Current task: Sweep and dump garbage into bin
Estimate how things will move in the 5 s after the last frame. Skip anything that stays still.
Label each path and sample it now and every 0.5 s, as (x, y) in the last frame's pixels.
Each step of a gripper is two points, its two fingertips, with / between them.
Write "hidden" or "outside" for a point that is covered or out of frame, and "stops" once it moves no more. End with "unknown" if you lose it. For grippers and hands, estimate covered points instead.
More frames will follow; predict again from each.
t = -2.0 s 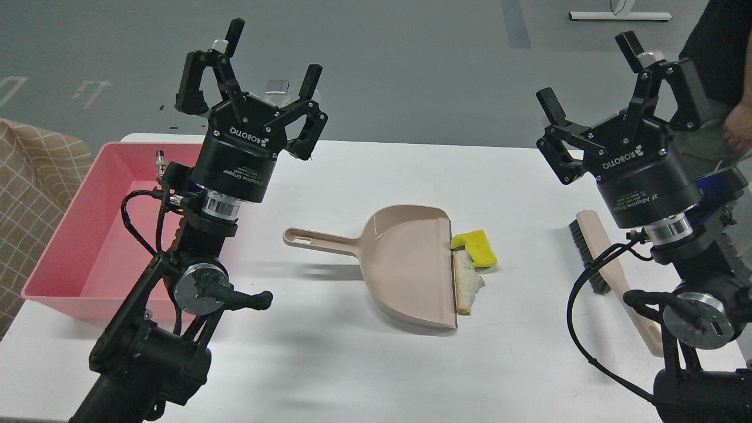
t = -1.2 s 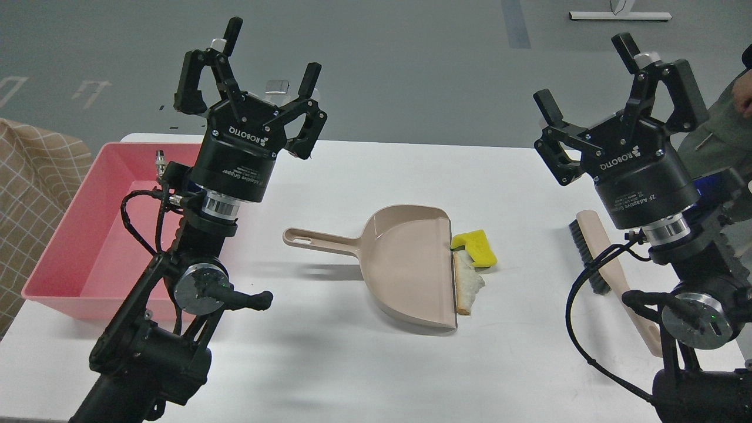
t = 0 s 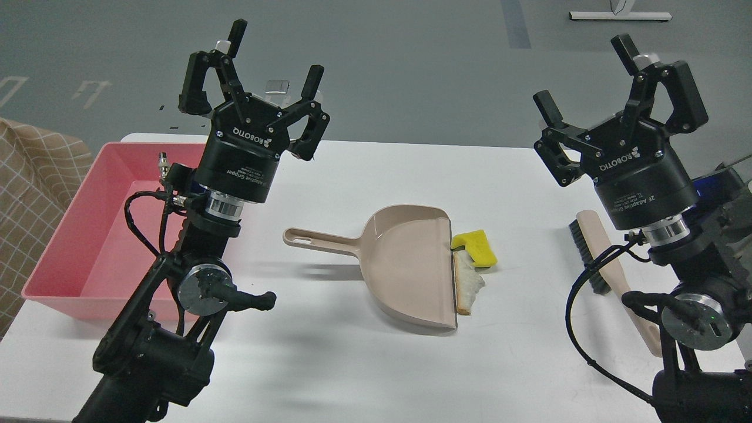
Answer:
robot's left gripper: (244, 22)/(317, 63) (344, 55)/(362, 96) (367, 142)/(363, 178) (335, 173)/(334, 207) (332, 205)/(332, 237) (329, 228)/(324, 260) (325, 234)/(319, 265) (324, 226)/(317, 257) (318, 220)/(311, 250) (318, 220)/(316, 234) (317, 225)/(317, 229)

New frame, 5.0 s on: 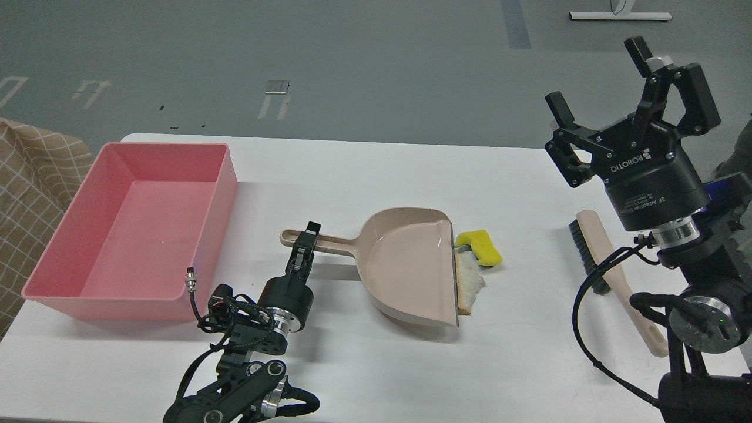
beige dustpan: (396, 263) (395, 264) (396, 253) (389, 248) (395, 255) (393, 259) (389, 263) (396, 267) stops
robot's left gripper: (317, 225)/(317, 229) (317, 225)/(316, 228) (316, 215)/(316, 218) (309, 210)/(308, 212) (315, 214)/(315, 217) (317, 214)/(317, 216) (315, 223)/(314, 226) (323, 228)/(322, 230) stops
robot's right gripper: (634, 40)/(556, 91) (630, 43)/(554, 94) outside/(628, 41) (723, 22)/(634, 74) outside outside outside outside outside (713, 240)/outside (640, 265)/(688, 275)

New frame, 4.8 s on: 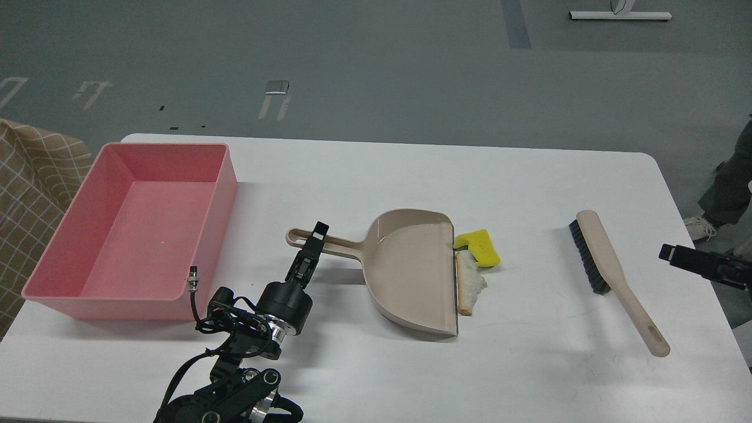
robot's right gripper: (663, 251)/(712, 266) (632, 275)/(682, 281) (620, 290)/(669, 290) (617, 300)/(665, 297) (610, 300)/(656, 298) (603, 300)/(649, 298) (603, 298)/(645, 296) (604, 300)/(643, 299) (606, 302)/(636, 301) (613, 303)/(630, 303) (614, 302)/(624, 301)

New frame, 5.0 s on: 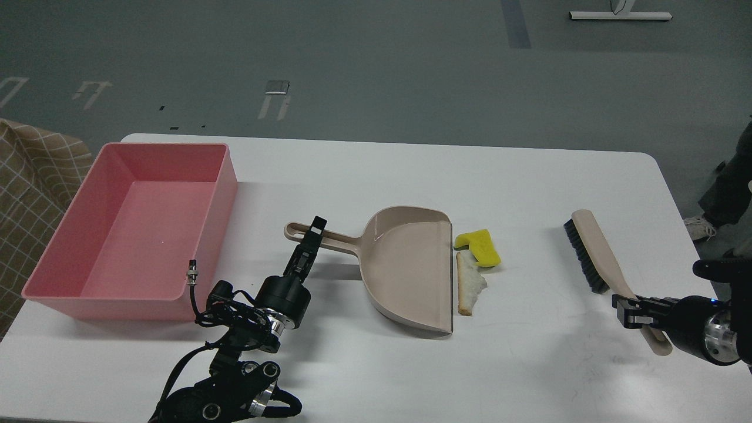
beige hand brush: (609, 271) (593, 271) (583, 263) (567, 263) (548, 267) (529, 273) (498, 274) (486, 266) (480, 256) (490, 241) (541, 237)
yellow sponge piece: (479, 248) (479, 248) (479, 248) (479, 248) (479, 248) (479, 248) (460, 245) (443, 243) (427, 241) (416, 240) (417, 240)
triangular bread slice: (470, 282) (470, 282) (470, 282) (470, 282) (470, 282) (470, 282) (464, 284) (453, 286) (441, 288) (432, 289) (432, 288)
robot's right gripper: (613, 302)/(623, 301) (598, 303)/(606, 303) (586, 289)/(594, 289) (577, 297)/(586, 297) (549, 297)/(559, 298) (536, 301)/(546, 302) (500, 307)/(510, 308) (464, 302)/(474, 303) (458, 282)/(468, 284) (488, 270)/(497, 273) (551, 253)/(560, 257)

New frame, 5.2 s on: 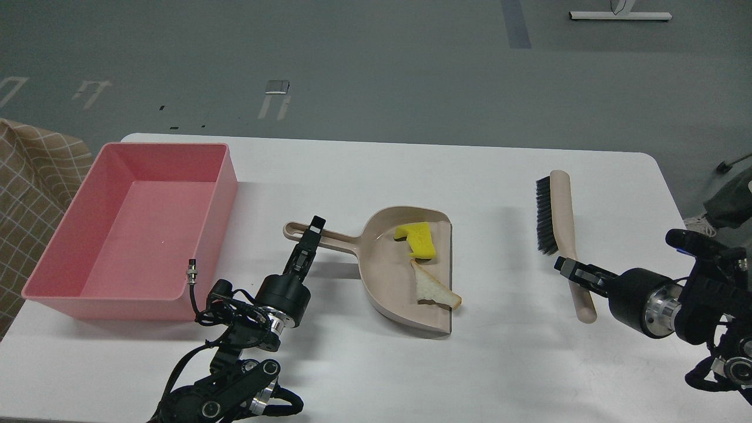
beige dustpan: (396, 264) (397, 250) (402, 231) (409, 215) (414, 197) (396, 175) (357, 155) (327, 137) (298, 118) (262, 117) (215, 126)
yellow sponge piece: (417, 240) (418, 226) (422, 207) (429, 192) (436, 174) (419, 154) (377, 134) (345, 113) (314, 93) (277, 90) (234, 98)
triangular bread slice: (432, 288) (436, 272) (442, 253) (449, 238) (454, 219) (436, 196) (397, 173) (369, 152) (342, 130) (307, 129) (262, 143)
robot's left gripper: (322, 219)/(321, 222) (321, 208)/(320, 210) (319, 197)/(319, 199) (327, 179)/(327, 180) (338, 155)/(338, 156) (310, 129)/(309, 131) (283, 125)/(283, 128) (236, 110)/(236, 113) (203, 90)/(204, 93) (157, 95)/(159, 98) (107, 106)/(109, 109)

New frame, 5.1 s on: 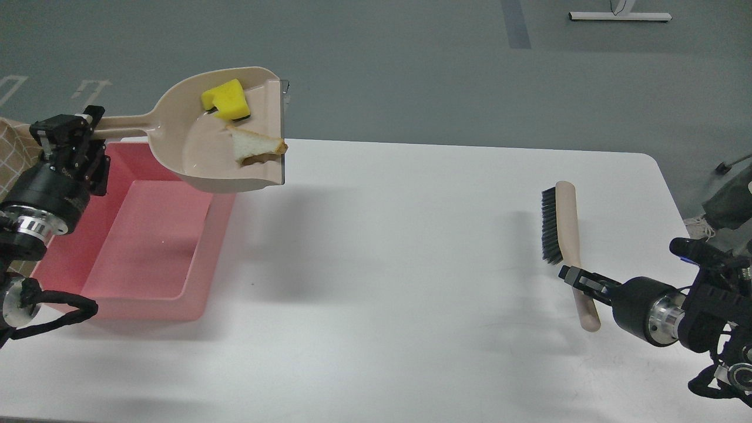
beige dustpan: (207, 128) (174, 135) (125, 138) (78, 151) (59, 163) (57, 164) (56, 164) (57, 163) (61, 167) (74, 160) (68, 159)
yellow sponge piece: (227, 100) (195, 106) (148, 109) (100, 126) (81, 138) (79, 138) (78, 138) (85, 138) (104, 145) (158, 157) (206, 192)
triangular bread slice: (255, 146) (221, 152) (173, 156) (127, 168) (108, 179) (104, 182) (102, 184) (103, 186) (105, 193) (121, 188) (117, 189)
robot's left gripper: (103, 109)/(105, 113) (67, 114)/(69, 117) (12, 125)/(15, 129) outside outside outside outside outside outside outside outside

